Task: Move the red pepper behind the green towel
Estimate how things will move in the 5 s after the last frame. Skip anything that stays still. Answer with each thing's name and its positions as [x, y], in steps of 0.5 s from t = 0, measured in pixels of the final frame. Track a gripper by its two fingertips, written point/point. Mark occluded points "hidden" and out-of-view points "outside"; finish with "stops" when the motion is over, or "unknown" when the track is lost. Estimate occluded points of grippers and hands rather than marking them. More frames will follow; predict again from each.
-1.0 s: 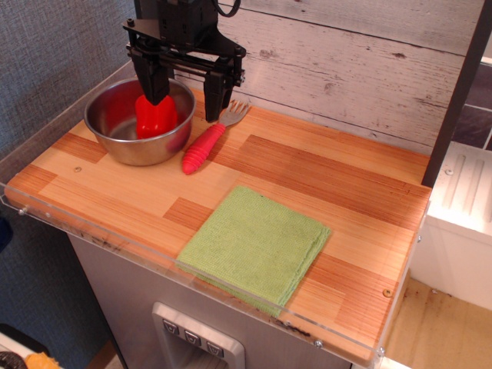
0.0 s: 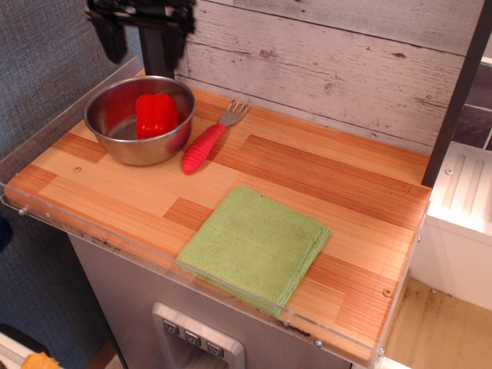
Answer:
red bell pepper: [156, 120] [155, 120] [151, 120] [140, 117] [162, 96] [210, 57] [294, 91] [327, 125] [330, 155] [319, 168] [321, 168]
black robot gripper: [117, 62]/[171, 68] [109, 85]/[162, 91] [111, 115]/[161, 121] [114, 116]/[164, 122] [136, 95]/[185, 99] [180, 54]/[234, 57] [264, 84]/[318, 94] [299, 116]/[350, 132] [303, 145]/[352, 161] [289, 146]/[341, 161] [282, 91]/[343, 100]

